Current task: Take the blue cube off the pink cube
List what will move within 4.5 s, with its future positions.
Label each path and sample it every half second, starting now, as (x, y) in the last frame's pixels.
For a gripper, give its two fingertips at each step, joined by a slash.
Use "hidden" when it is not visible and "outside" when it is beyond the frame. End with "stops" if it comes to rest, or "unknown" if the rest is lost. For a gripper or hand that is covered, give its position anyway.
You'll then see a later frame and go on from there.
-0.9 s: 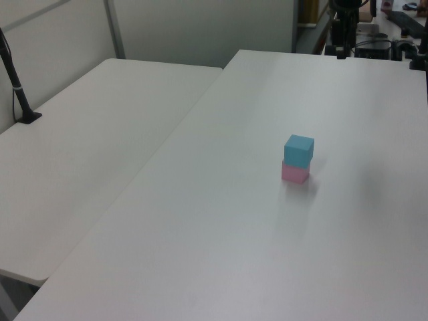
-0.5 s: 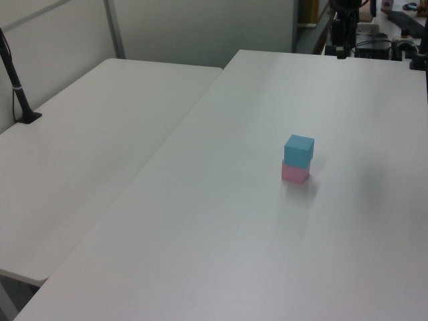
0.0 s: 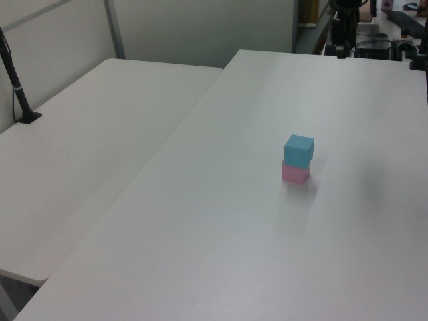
blue cube: (299, 151) (299, 151) (299, 151) (299, 151) (298, 152) (300, 144) (321, 186) (322, 213) (321, 224) (321, 224)
gripper: (353, 44)/(343, 58) (345, 50)/(336, 65) (313, 87)/(304, 105) (302, 126)/(294, 147) (306, 138)/(299, 158) (307, 136)/(303, 149) (329, 174)/(327, 189) (328, 213)/(326, 237) (331, 140)/(322, 166) (347, 65)/(333, 82)

